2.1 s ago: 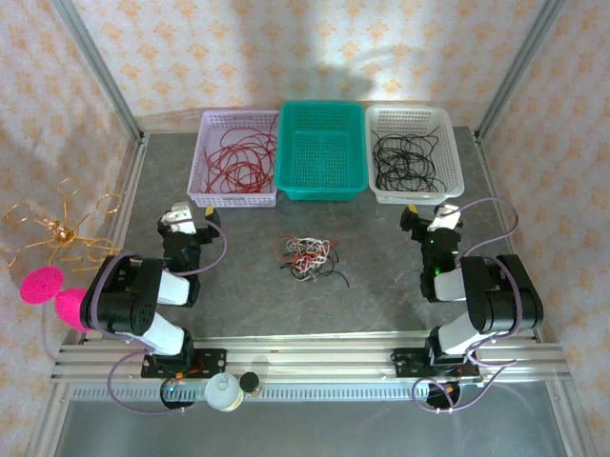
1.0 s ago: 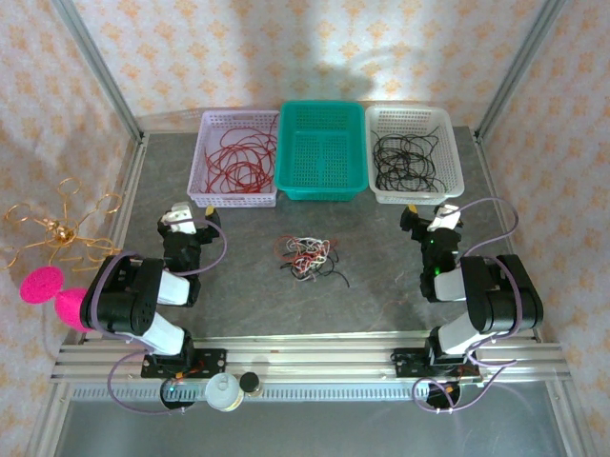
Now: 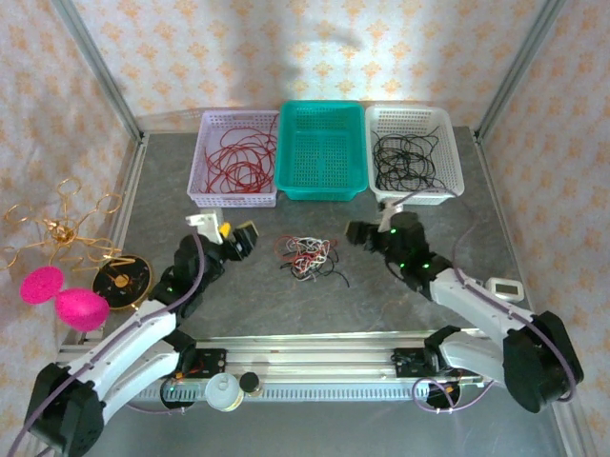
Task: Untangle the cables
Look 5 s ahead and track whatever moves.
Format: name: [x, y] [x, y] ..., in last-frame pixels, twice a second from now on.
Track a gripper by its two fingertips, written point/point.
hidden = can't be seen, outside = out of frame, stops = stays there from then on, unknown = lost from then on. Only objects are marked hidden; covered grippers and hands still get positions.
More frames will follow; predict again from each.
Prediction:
red cable: [302, 254] [302, 254] [299, 253] [301, 250] [302, 250] [301, 248] [300, 247] [300, 247] [298, 246] [295, 241] [292, 236]
robot's left gripper: [227, 224]/[249, 222] [250, 254]/[270, 255] [251, 261]/[270, 261] [269, 252]/[283, 254] [281, 243]/[292, 247] [290, 232]/[290, 232] [279, 228]/[286, 230] [287, 236]/[300, 244] [287, 218]/[295, 224] [285, 216]/[285, 216] [287, 212]/[287, 212]
robot's right gripper: [351, 224]/[369, 225] [291, 254]/[303, 249] [291, 252]/[294, 251] [295, 237]/[295, 236] [298, 241]/[299, 241] [301, 238]/[301, 238] [304, 235]/[304, 235] [298, 233]/[299, 232] [297, 241]/[298, 241] [293, 245]/[307, 233] [297, 220]/[314, 217]

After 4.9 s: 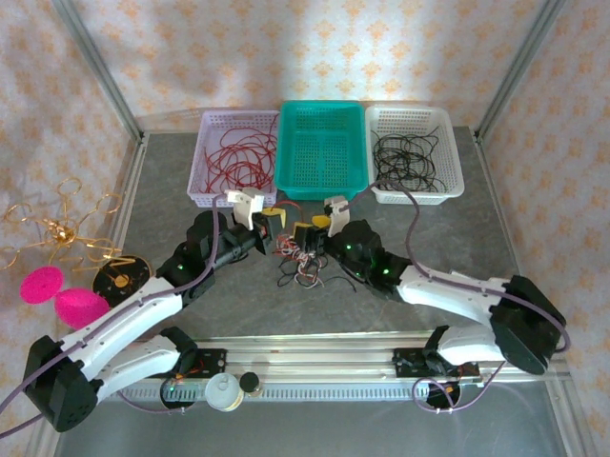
red cable: [293, 237] [291, 232] [284, 224] [280, 219] [283, 222] [284, 224] [282, 224] [286, 221] [292, 211] [279, 213] [251, 222]
robot's left gripper: [284, 212]/[284, 212] [285, 203]/[285, 203] [269, 189]/[269, 189] [261, 182]/[261, 182] [273, 193]/[273, 193] [278, 194]/[278, 194] [274, 196]/[274, 196] [261, 206]/[261, 206] [262, 208]/[262, 208] [259, 207]/[259, 207] [231, 170]/[231, 170]
robot's right gripper: [297, 225]/[313, 219] [301, 220]/[311, 220] [319, 242]/[320, 242] [327, 237]/[342, 236] [301, 226]/[310, 232] [282, 238]/[284, 243] [291, 224]/[291, 224] [349, 187]/[350, 187] [362, 155]/[363, 155] [364, 160]/[368, 157] [381, 174]/[393, 169]

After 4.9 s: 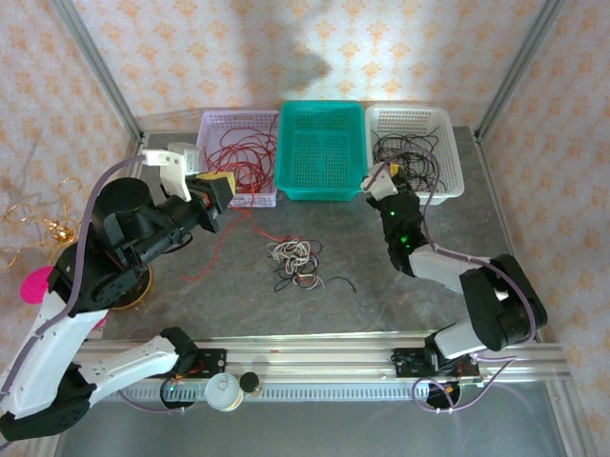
red cable: [250, 227] [256, 205] [259, 180] [245, 143] [210, 119] [204, 115] [217, 125] [228, 134] [223, 138] [204, 136] [186, 134]
black cable: [308, 268] [308, 268] [305, 268] [295, 263] [300, 258] [308, 259] [315, 263] stops
white cable: [295, 261] [294, 261] [291, 260] [284, 256] [288, 253] [295, 252] stops
robot's left gripper: [233, 175]/[233, 175] [237, 148]/[237, 148] [238, 128]/[238, 128] [211, 73]/[211, 73] [130, 17]/[130, 17] outside outside outside outside outside outside
robot's right gripper: [382, 170]/[393, 166] [324, 222]/[333, 210] [281, 230]/[289, 216] [282, 208]/[283, 207] [302, 229]/[307, 227] [321, 236]/[326, 235] [333, 244]/[345, 242] [323, 236]/[339, 226] [302, 220]/[317, 209] [309, 240]/[322, 232] [308, 250]/[321, 242]

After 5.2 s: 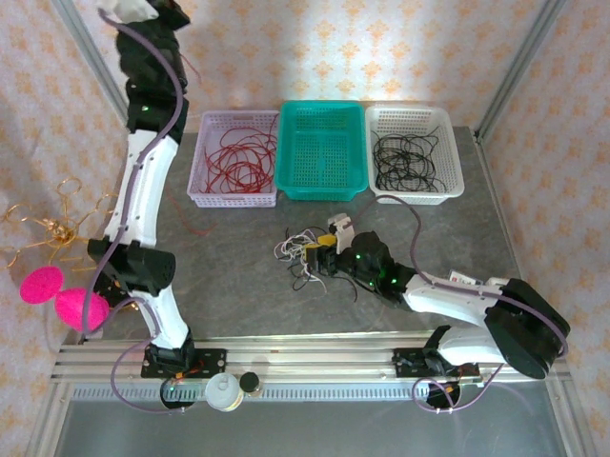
red cable: [178, 133] [202, 157] [212, 172] [214, 174] [214, 174] [214, 174] [214, 174] [214, 174] [216, 174] stops
robot's left gripper: outside [199, 73]/[199, 73] [224, 141]/[241, 133] [204, 127]/[225, 119] [159, 146]/[183, 137] [166, 169]/[186, 159] [172, 170]/[188, 160] [154, 169]/[172, 157] [159, 181]/[179, 168] [164, 191]/[185, 178] [169, 190]/[186, 181]
robot's right gripper: [306, 247]/[319, 240] [307, 250]/[318, 244] [307, 250]/[319, 245] [309, 252]/[320, 247] [310, 256]/[321, 251] [299, 258]/[309, 254] [296, 260]/[306, 256] stops

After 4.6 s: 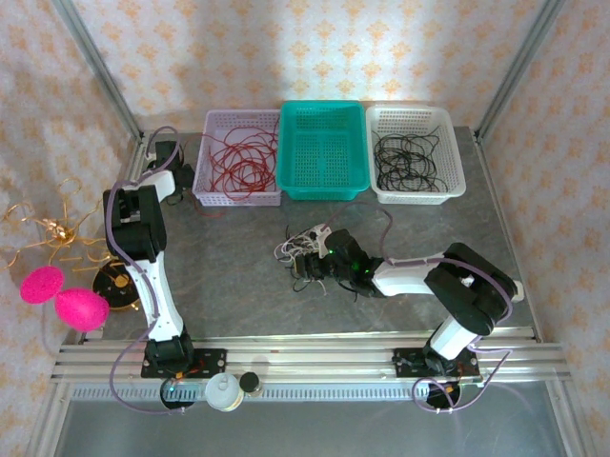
red cable: [219, 174] [220, 176] [221, 177] [221, 173] [223, 165] [229, 158] [234, 162] [232, 164] [226, 163] stops
robot's left gripper: [164, 190]/[186, 178] [170, 189]/[185, 181] [179, 188]/[179, 188] [170, 166]/[170, 166] [172, 154]/[172, 154] [209, 134]/[209, 134] [227, 152]/[228, 151] [209, 162]/[217, 158] [205, 156]/[225, 150] [203, 175]/[232, 168] [221, 226]/[246, 223]
robot's right gripper: [296, 262]/[306, 258] [294, 260]/[304, 256] [294, 259]/[303, 256] [305, 257]/[315, 253] [309, 256]/[318, 252] [308, 251]/[318, 248] [319, 246]/[330, 243] [322, 248]/[335, 246] [324, 251]/[340, 248] [340, 271]/[356, 269] [342, 284]/[356, 281]

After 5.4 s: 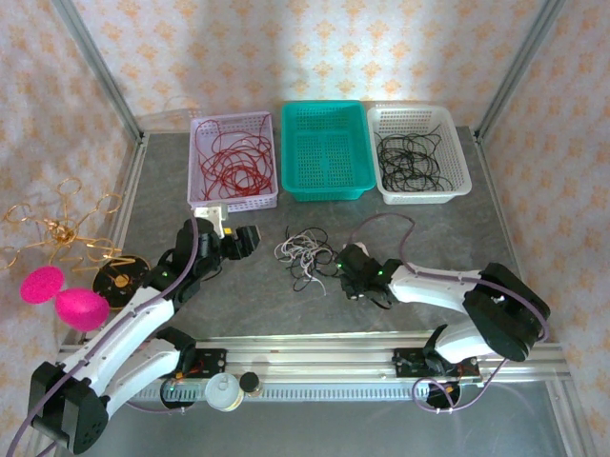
black cable: [317, 262] [313, 256] [313, 244] [314, 238] [312, 237] [307, 236] [302, 235] [300, 237] [299, 242] [299, 238] [299, 232]
robot's left gripper: [230, 230]/[254, 228] [261, 226]/[281, 232] [323, 223]/[335, 242] [308, 226]/[320, 244] [283, 216]/[296, 232] [297, 225]/[297, 225] [288, 211]/[288, 211] [294, 223]/[294, 223] [297, 228]/[297, 228] [291, 220]/[291, 220] [293, 213]/[293, 213]
robot's right gripper: [349, 282]/[355, 281] [335, 257]/[336, 257] [338, 213]/[339, 213] [344, 215]/[345, 215] [332, 221]/[333, 221] [322, 229]/[322, 229] [351, 206]/[363, 212] [321, 229]/[327, 233] [302, 243]/[309, 247] [314, 255]/[319, 258] [332, 258]/[346, 237]

